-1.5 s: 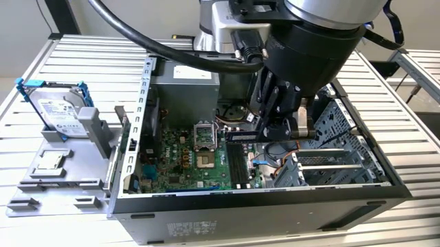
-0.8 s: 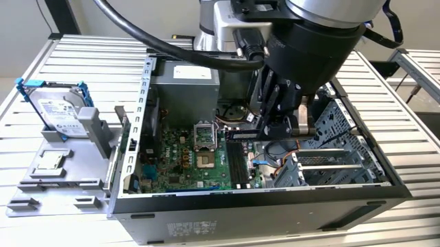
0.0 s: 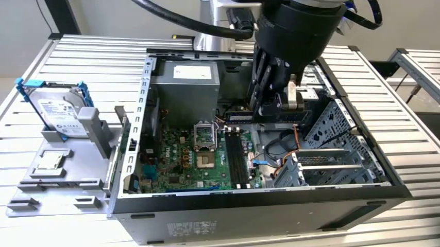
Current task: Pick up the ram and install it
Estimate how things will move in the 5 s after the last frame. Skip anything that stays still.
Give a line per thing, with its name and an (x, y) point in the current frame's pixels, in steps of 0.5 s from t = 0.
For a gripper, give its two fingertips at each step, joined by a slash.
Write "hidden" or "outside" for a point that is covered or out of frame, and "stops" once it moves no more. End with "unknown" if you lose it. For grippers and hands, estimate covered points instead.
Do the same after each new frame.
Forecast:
RAM stick: (267, 117) (265, 109) (262, 101) (260, 93) stops
black two-finger gripper: (270, 117)/(270, 113) (267, 108)/(266, 104) (264, 100)/(263, 96) (261, 91)/(260, 88) (260, 88)/(259, 84) stops

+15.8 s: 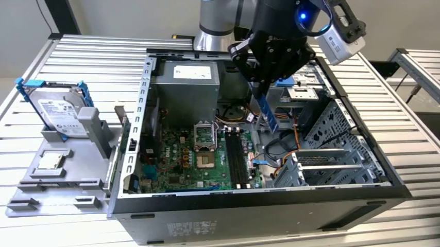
RAM stick: (263, 105) (262, 108) (262, 108) (261, 110) (260, 113) (259, 118) (258, 121) (257, 125) (256, 128) (254, 131) (253, 134)
black two-finger gripper: (256, 97)/(262, 96) (256, 100)/(261, 99) (256, 100)/(261, 99) (255, 102)/(261, 101) (254, 106)/(260, 105) (253, 110)/(259, 109) (252, 114)/(258, 113) (251, 117)/(257, 116) (250, 120)/(256, 119) (249, 124)/(255, 123) (248, 127)/(254, 126)

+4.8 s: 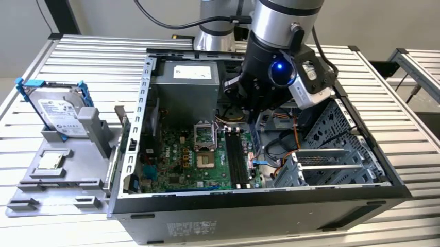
RAM stick: (254, 133) (253, 136) (252, 138) (252, 140) (252, 142) (251, 145) (250, 147) (249, 149) (249, 151) (248, 154) (247, 156)
black two-finger gripper: (249, 126)/(254, 125) (248, 128)/(253, 127) (248, 130)/(253, 130) (248, 132)/(254, 132) (248, 135)/(253, 134) (247, 137)/(252, 136) (247, 139)/(252, 139) (246, 142)/(251, 141) (245, 144)/(250, 143) (245, 146)/(250, 145) (244, 148)/(249, 148)

